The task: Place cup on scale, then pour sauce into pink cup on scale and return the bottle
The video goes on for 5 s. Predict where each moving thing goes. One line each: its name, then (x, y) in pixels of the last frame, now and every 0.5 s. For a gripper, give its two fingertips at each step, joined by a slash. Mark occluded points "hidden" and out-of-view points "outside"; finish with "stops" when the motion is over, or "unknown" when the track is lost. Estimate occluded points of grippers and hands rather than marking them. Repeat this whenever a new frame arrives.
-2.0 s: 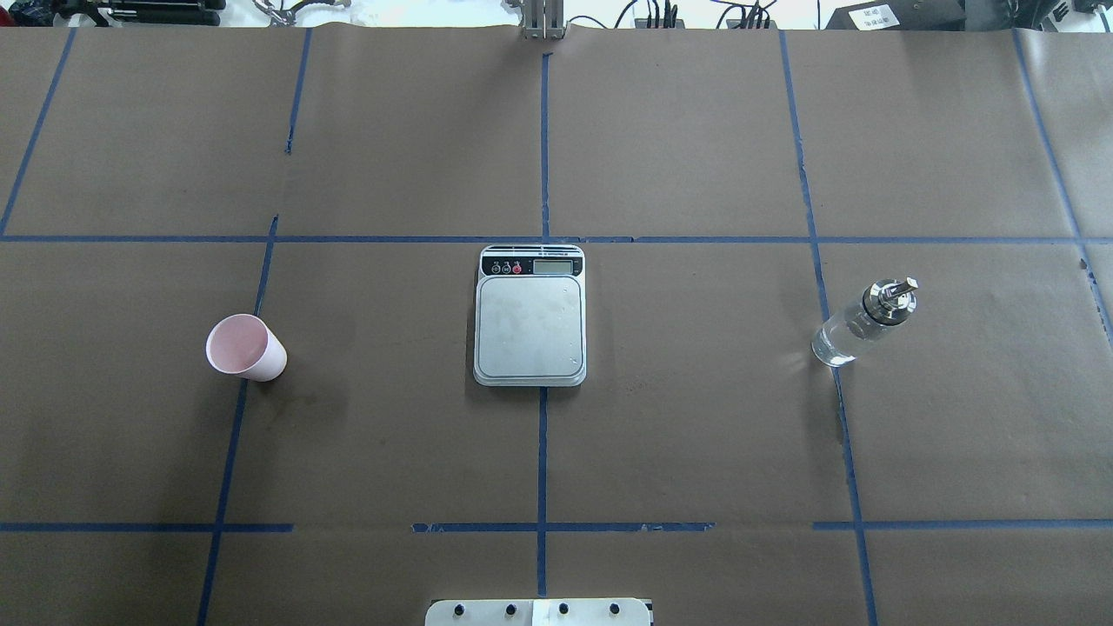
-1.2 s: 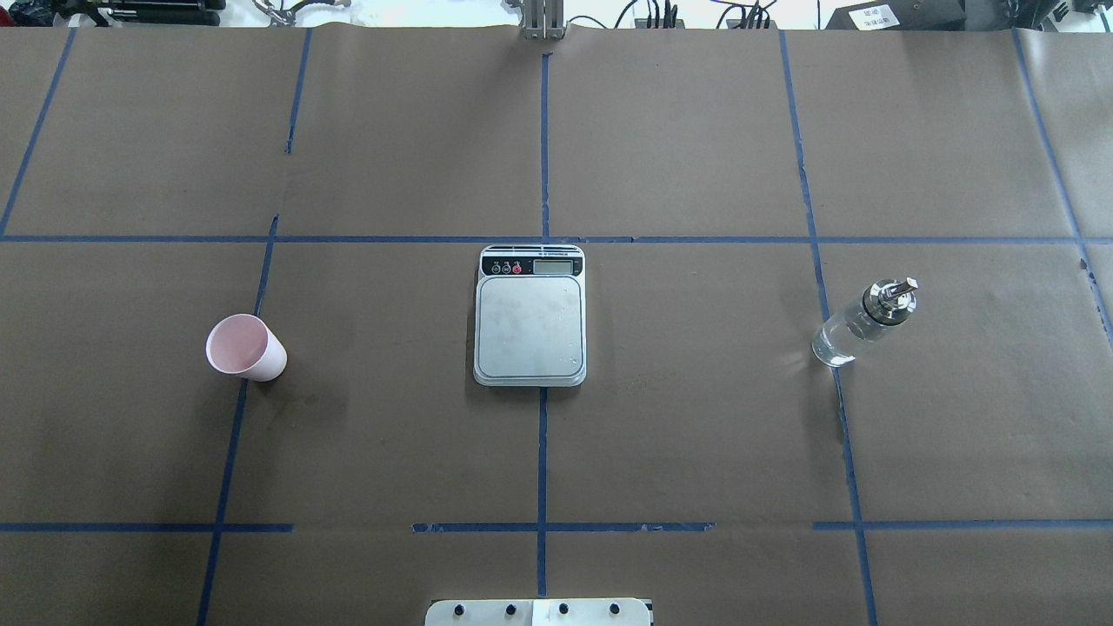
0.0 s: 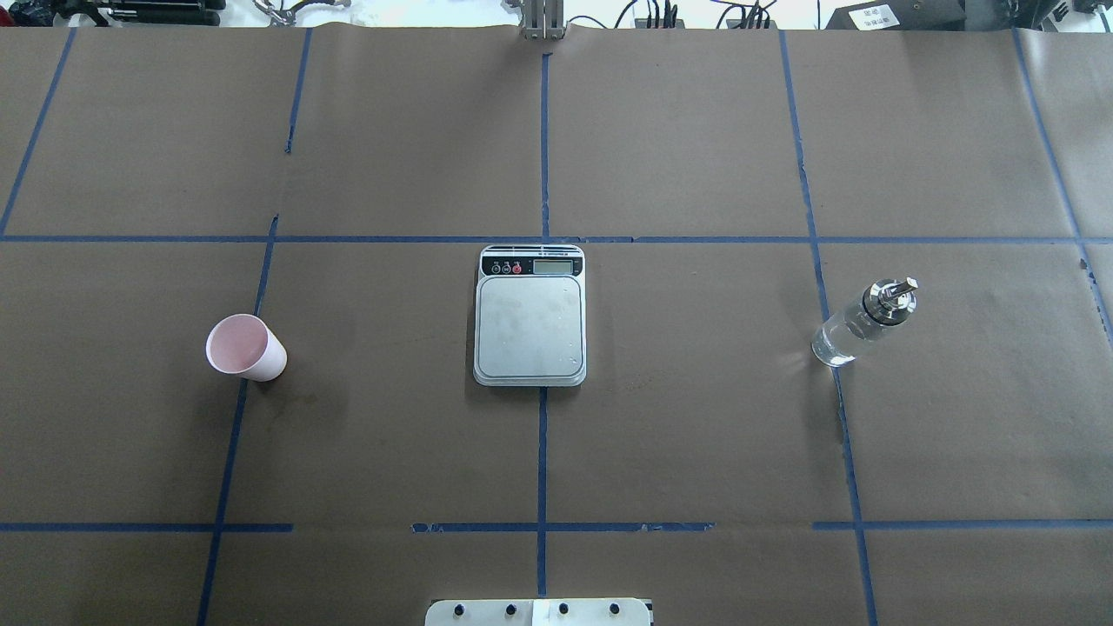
robot's left gripper: outside outside outside outside outside outside outside/(35, 237) (148, 325)/(209, 325) (191, 352)/(239, 348) (195, 353)/(232, 350) (217, 351)/(220, 351)

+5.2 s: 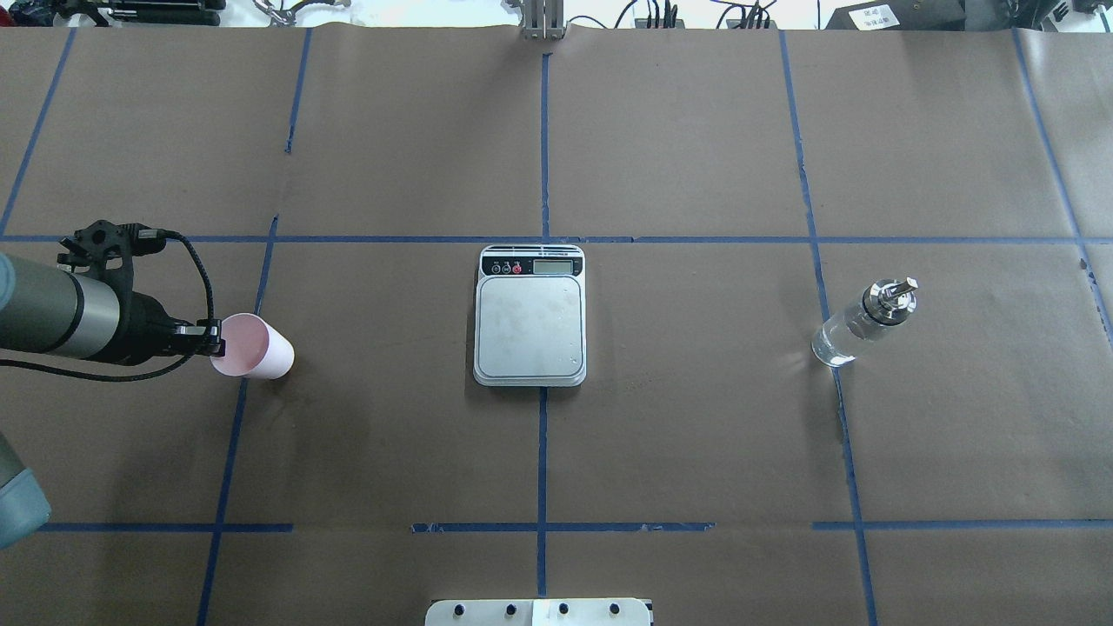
pink cup: (252, 346) (344, 306) (451, 286) (510, 285) (521, 298) stops
robot's left gripper: (223, 348)/(225, 348) (309, 308)/(311, 308) (437, 283)/(439, 283) (488, 279)/(490, 279) (491, 297)/(493, 297) (492, 302)/(499, 301) (461, 300)/(499, 298) (357, 248)/(433, 262) (134, 217)/(208, 241) outside outside
robot's right gripper: outside outside outside outside outside outside outside outside outside outside (1080, 194)/outside

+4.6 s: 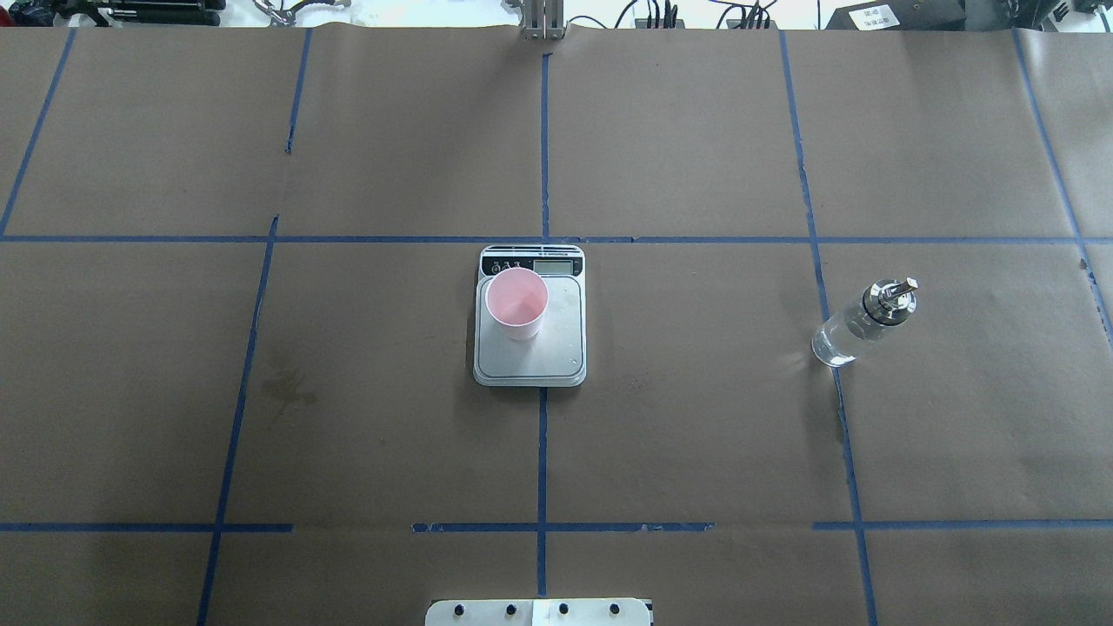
robot's right gripper: outside (1028, 205)/(1082, 211) (872, 260)/(937, 259) (864, 300)/(935, 296) (871, 311)/(944, 304) (856, 318)/(929, 312) (836, 322)/(907, 315) (835, 324)/(904, 319) (824, 322)/(891, 317) (821, 322)/(885, 317) (829, 315)/(876, 312)

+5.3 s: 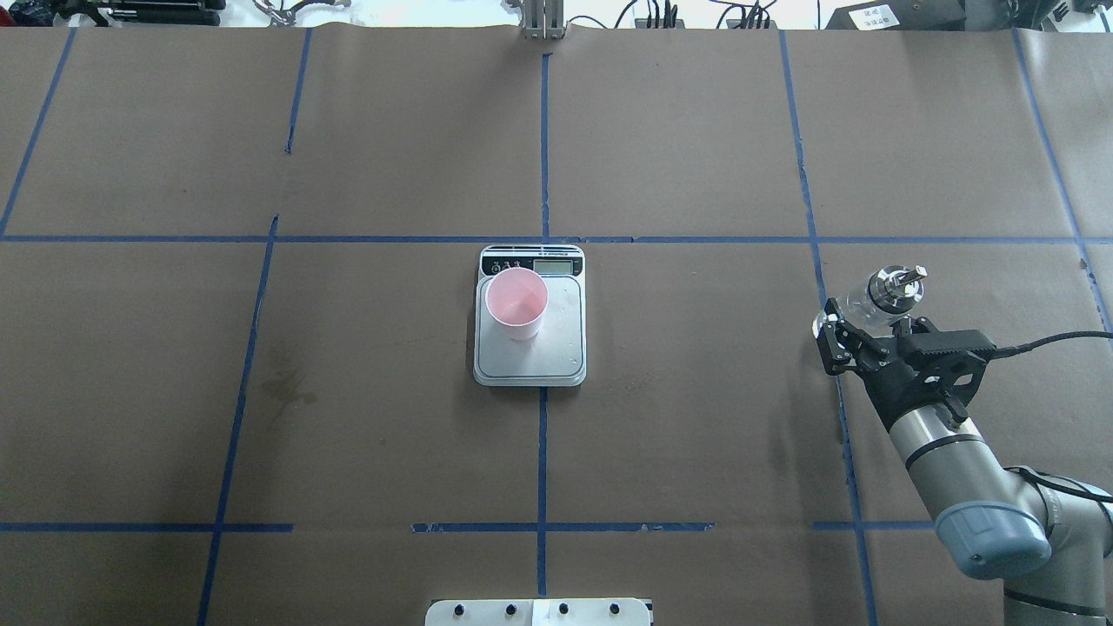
clear glass bottle with metal spout: (866, 309) (830, 295) (794, 281) (757, 272) (689, 261) (647, 256) (633, 256) (635, 257) (638, 252) (640, 245) (642, 240)
robot's right gripper: (830, 303)/(877, 300) (799, 290)/(849, 279) (741, 272)/(792, 257) (728, 266)/(778, 250) (661, 259)/(709, 239) (628, 257)/(666, 231) (629, 262)/(655, 232) (636, 262)/(657, 233) (640, 254)/(654, 225) (646, 245)/(653, 217) (650, 237)/(653, 210)

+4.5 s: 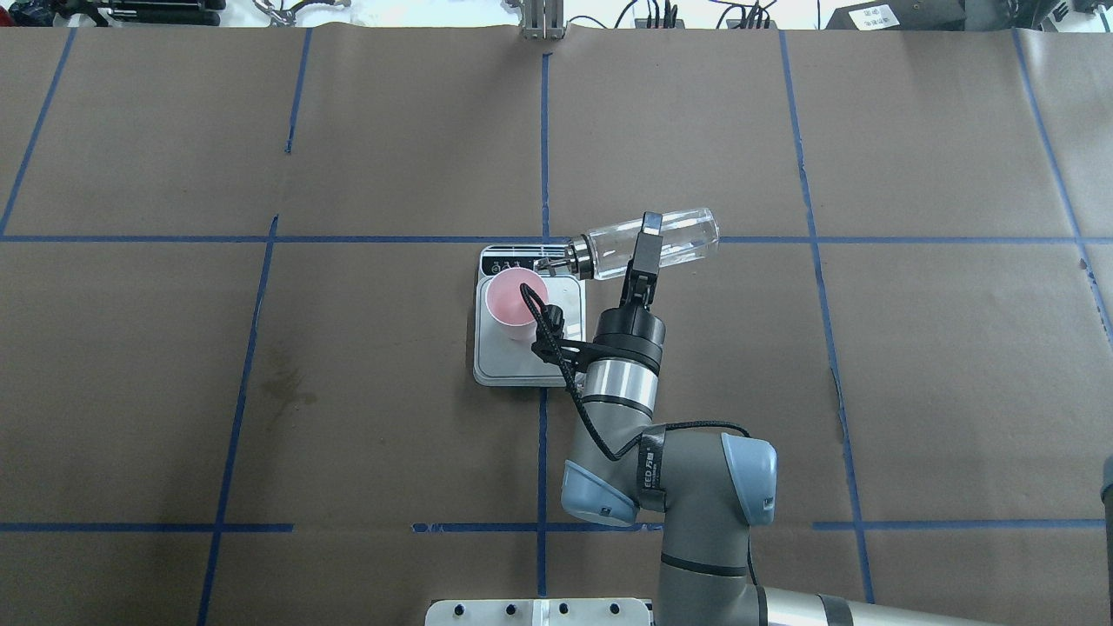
clear glass bottle with metal spout: (640, 245) (643, 240) (643, 237) (643, 237) (643, 237) (643, 236) (635, 234) (625, 245) (620, 257) (646, 265) (727, 264)
robot's right gripper: (646, 245)/(653, 217) (650, 237)/(653, 210) (652, 235)/(653, 209) (651, 235)/(652, 209) (651, 234)/(652, 208) (651, 234)/(652, 208) (639, 232)/(647, 204) (628, 245)/(648, 216) (594, 258)/(632, 231) (607, 264)/(655, 243) (696, 253)/(746, 241)

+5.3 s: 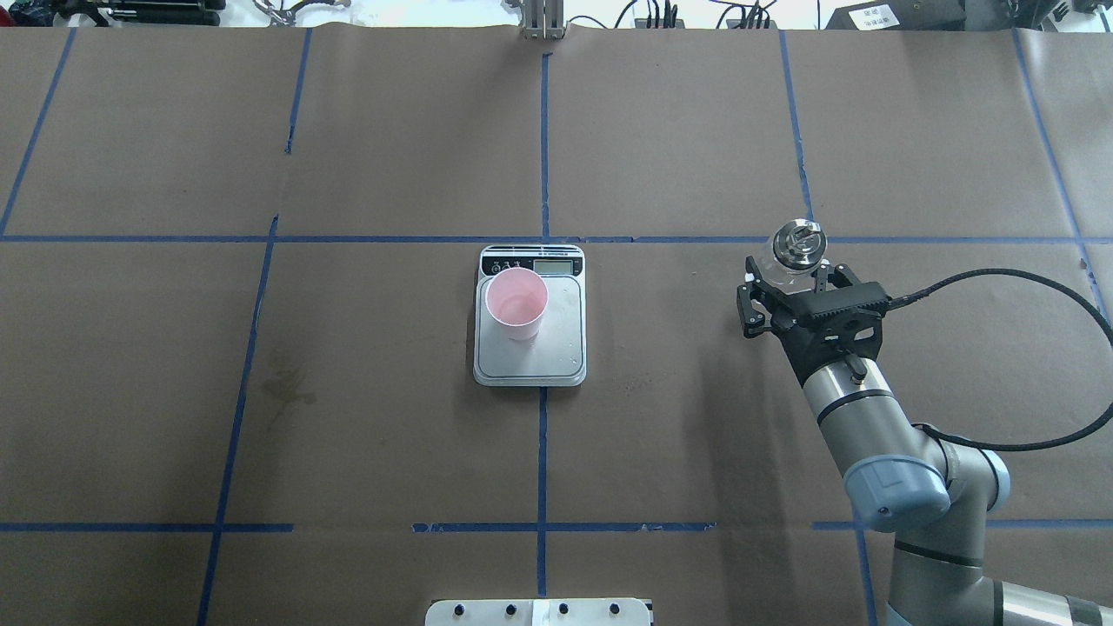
clear glass bottle with metal spout: (788, 268) (810, 280) (814, 287) (818, 292) (822, 296) (828, 296) stops
robot's right gripper: (751, 261)/(799, 251) (777, 271)/(824, 264) (781, 282)/(827, 275) (786, 291)/(831, 284) (789, 292)/(834, 286) (793, 295)/(853, 287) (795, 289)/(861, 281) (807, 274)/(875, 270) (818, 267)/(894, 261) (865, 268)/(944, 260) (947, 271)/(1032, 259)

